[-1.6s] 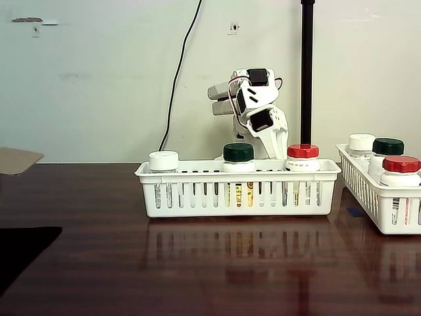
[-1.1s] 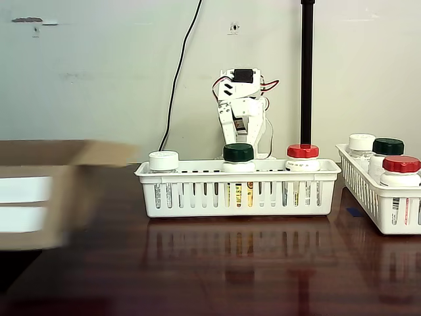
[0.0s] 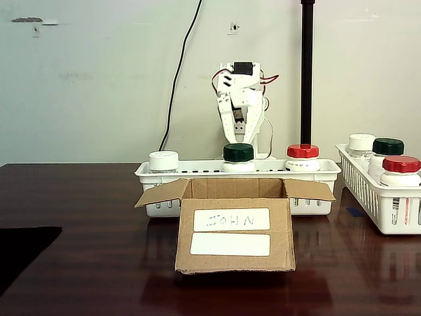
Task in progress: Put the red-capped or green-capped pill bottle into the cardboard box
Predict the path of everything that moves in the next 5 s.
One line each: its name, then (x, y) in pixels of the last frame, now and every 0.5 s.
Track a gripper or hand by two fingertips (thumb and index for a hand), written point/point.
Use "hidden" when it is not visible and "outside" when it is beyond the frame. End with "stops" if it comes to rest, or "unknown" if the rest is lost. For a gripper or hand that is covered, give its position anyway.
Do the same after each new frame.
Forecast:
cardboard box: (235, 226) (235, 226) (235, 226) (236, 225) (237, 225) (266, 216) (268, 226) stops
red-capped pill bottle: (401, 194) (401, 194) (389, 190) (333, 174) (276, 158) (271, 182) (267, 205) stops
white robot gripper: (236, 147)/(244, 147) (228, 108)/(260, 108) (222, 79)/(272, 79) (222, 92)/(272, 84) (222, 104)/(271, 89) (218, 106)/(270, 94) (214, 108)/(266, 101) (207, 128)/(259, 122) (213, 142)/(265, 135) (215, 154)/(266, 146) (225, 158)/(267, 150)
human hand: outside outside (138, 63)/(154, 67) (202, 104)/(224, 98) (266, 145)/(295, 128) outside outside outside outside outside outside

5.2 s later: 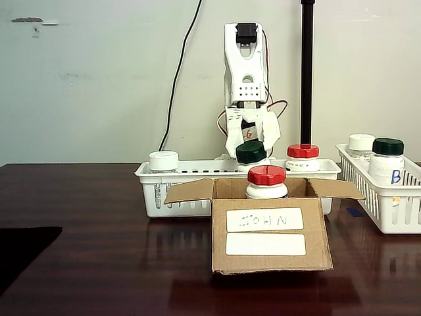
cardboard box: (268, 226) (268, 226) (268, 226) (268, 226) (268, 226) (268, 226) (265, 226) (236, 226) hidden hidden hidden
red-capped pill bottle: (267, 205) (267, 205) (267, 205) (267, 205) (267, 205) (268, 206) (269, 207) (249, 207) hidden hidden hidden
green-capped pill bottle: (255, 176) (255, 152) (240, 144) (225, 136) (230, 131) (231, 149) (239, 171) (229, 188) hidden hidden hidden
white robot gripper: (233, 157)/(266, 149) (235, 131)/(270, 127) (218, 120)/(255, 118) (201, 109)/(240, 108) (206, 102)/(247, 102) (205, 120)/(247, 119) (198, 133)/(245, 130) (192, 136)/(243, 132) (192, 115)/(243, 115) (207, 109)/(238, 109) (227, 120)/(237, 119)
human hand: outside outside outside (54, 209)/(74, 244) (69, 213)/(88, 250) (149, 194)/(158, 236) (178, 190)/(190, 236) (164, 190)/(179, 237) outside outside outside

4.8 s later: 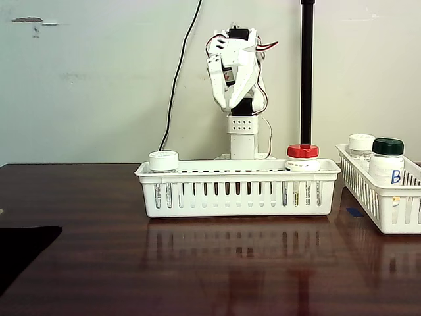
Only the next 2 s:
white robot gripper: (224, 108)/(232, 107) (233, 137)/(244, 137) (241, 161)/(255, 160) (247, 163)/(260, 162) (253, 165)/(265, 163)

